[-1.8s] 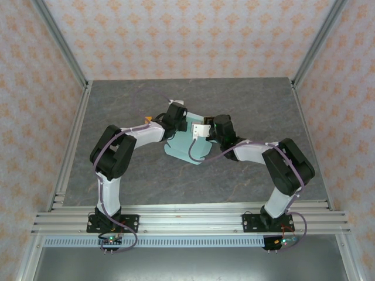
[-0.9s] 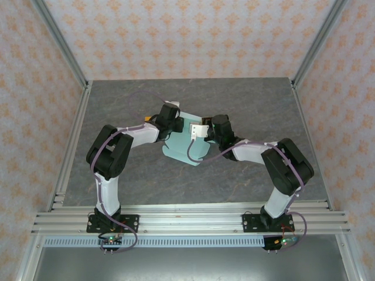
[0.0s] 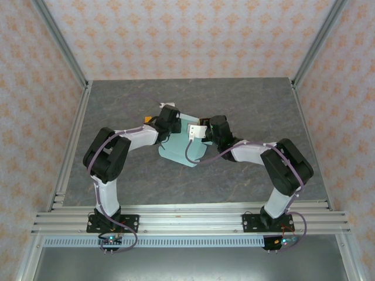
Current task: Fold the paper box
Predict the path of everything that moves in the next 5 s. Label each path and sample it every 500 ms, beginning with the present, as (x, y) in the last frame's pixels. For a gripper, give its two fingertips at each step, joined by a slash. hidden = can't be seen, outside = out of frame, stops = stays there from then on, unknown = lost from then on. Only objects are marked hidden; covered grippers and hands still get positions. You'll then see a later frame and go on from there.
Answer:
mint green paper box: (184, 138) (185, 138) (185, 138) (185, 138) (184, 138) (182, 137) (178, 135) stops
robot's left gripper: (170, 122)/(176, 122) (167, 120)/(176, 121) (170, 121)/(178, 122) (175, 121)/(179, 122) (177, 122)/(178, 122) (171, 121)/(173, 122) (163, 121)/(164, 121) (160, 120)/(161, 120) (160, 122)/(161, 122) stops
robot's right gripper: (200, 121)/(200, 121) (200, 120)/(200, 120) (201, 120)/(201, 120) (201, 121)/(201, 121) (200, 119)/(200, 119) (199, 124)/(201, 115) (198, 114)/(212, 102) (188, 107)/(203, 103) (182, 114)/(196, 114) (183, 113)/(190, 116) (184, 111)/(188, 113)

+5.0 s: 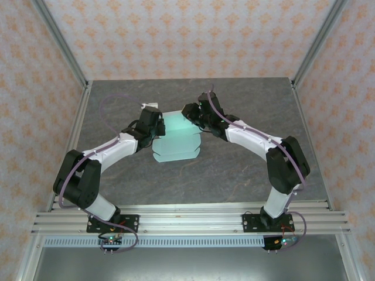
robot's right gripper: (184, 111)/(188, 113) (192, 112)/(205, 116) (196, 130)/(211, 134) (189, 126)/(202, 130) (187, 130)/(199, 131) (191, 129)/(202, 129) (185, 132)/(193, 131) (185, 133)/(193, 131) (204, 122)/(216, 120) (223, 109)/(234, 109) (205, 123)/(213, 121)

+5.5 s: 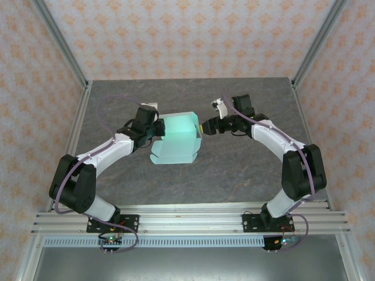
robot's right gripper: (200, 128)/(207, 125) (197, 133)/(203, 129) (195, 130)/(202, 126) (199, 127)/(208, 124) (209, 137)/(220, 140) (196, 140)/(200, 143) (199, 140)/(199, 140) (201, 137)/(201, 137) (207, 133)/(208, 137) (228, 112)/(235, 116) (211, 119)/(218, 118)

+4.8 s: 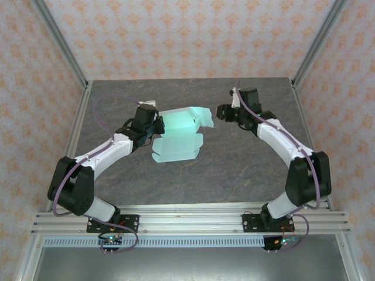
robot's right gripper: (219, 111)/(226, 111) (201, 127)/(207, 124) (196, 132)/(204, 128) (192, 127)/(199, 123) (192, 124)/(196, 121) (191, 119)/(195, 117) (195, 115)/(195, 115) (195, 115)/(199, 115) (194, 117)/(201, 115) (194, 118)/(203, 116) (188, 120)/(203, 116)

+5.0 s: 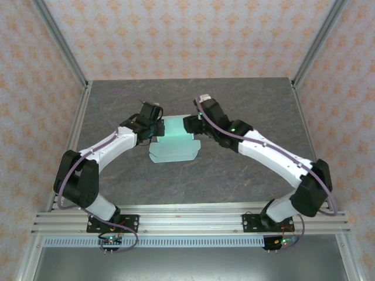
mint green paper box: (175, 138) (171, 150) (174, 149) (176, 146) (176, 146) (177, 145) (180, 142) (185, 138) (190, 135) (190, 134) (187, 134)
robot's left gripper: (157, 126)/(158, 126) (157, 137)/(158, 137) (162, 140)/(163, 140) (168, 128)/(175, 131) (124, 117)/(135, 116) (142, 160)/(149, 158) (156, 156)/(160, 154) (167, 140)/(172, 139) (158, 122)/(165, 120) (146, 134)/(154, 131) (135, 134)/(144, 131)
robot's right gripper: (188, 120)/(202, 116) (207, 137)/(221, 135) (210, 138)/(225, 137) (212, 139)/(226, 137) (207, 133)/(220, 132) (201, 137)/(212, 136) (199, 144)/(209, 142) (201, 152)/(210, 151) (205, 143)/(215, 143) (208, 130)/(217, 132) (198, 142)/(206, 144)

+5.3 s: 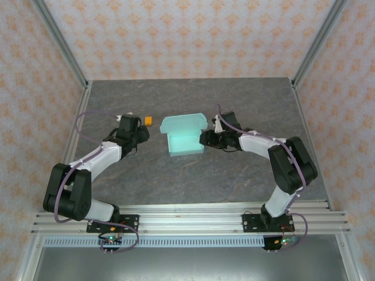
small orange block: (148, 121) (148, 121) (148, 121) (148, 121) (148, 121) (148, 121) hidden hidden hidden hidden (184, 145)
robot's left gripper: (135, 135)/(144, 131) (134, 135)/(143, 132) (134, 135)/(143, 132) (133, 134)/(143, 130) (139, 120)/(150, 117) (145, 121)/(153, 120) (137, 125)/(143, 124) (169, 145)/(176, 147) (183, 142)/(190, 144) (178, 139)/(188, 142) (145, 134)/(158, 134)
robot's right gripper: (201, 141)/(208, 142) (201, 141)/(204, 142) (202, 141)/(204, 142) (201, 140)/(210, 141) (203, 131)/(213, 132) (204, 132)/(214, 133) (206, 133)/(216, 133) (217, 128)/(228, 129) (219, 133)/(230, 133) (216, 132)/(227, 132) (206, 129)/(215, 123)

